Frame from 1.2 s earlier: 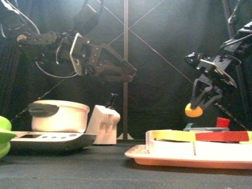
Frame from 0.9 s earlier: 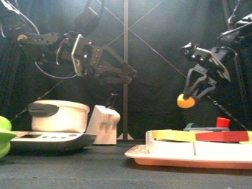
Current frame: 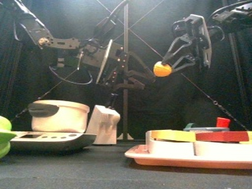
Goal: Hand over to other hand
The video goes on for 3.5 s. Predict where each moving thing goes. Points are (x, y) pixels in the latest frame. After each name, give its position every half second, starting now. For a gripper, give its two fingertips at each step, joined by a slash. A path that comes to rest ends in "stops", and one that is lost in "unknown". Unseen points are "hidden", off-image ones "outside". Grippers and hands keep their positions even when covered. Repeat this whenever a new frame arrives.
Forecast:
orange toy fruit: (163, 69) (161, 68) (161, 68) (161, 68) (160, 67) (159, 66) (160, 68) (157, 70)
left gripper: (155, 80)/(144, 87) (159, 53)/(150, 74) (157, 56)/(151, 80) (163, 55)/(156, 74) (165, 55)/(157, 75) (164, 57)/(157, 78) (163, 59)/(157, 77) (158, 62)/(153, 77)

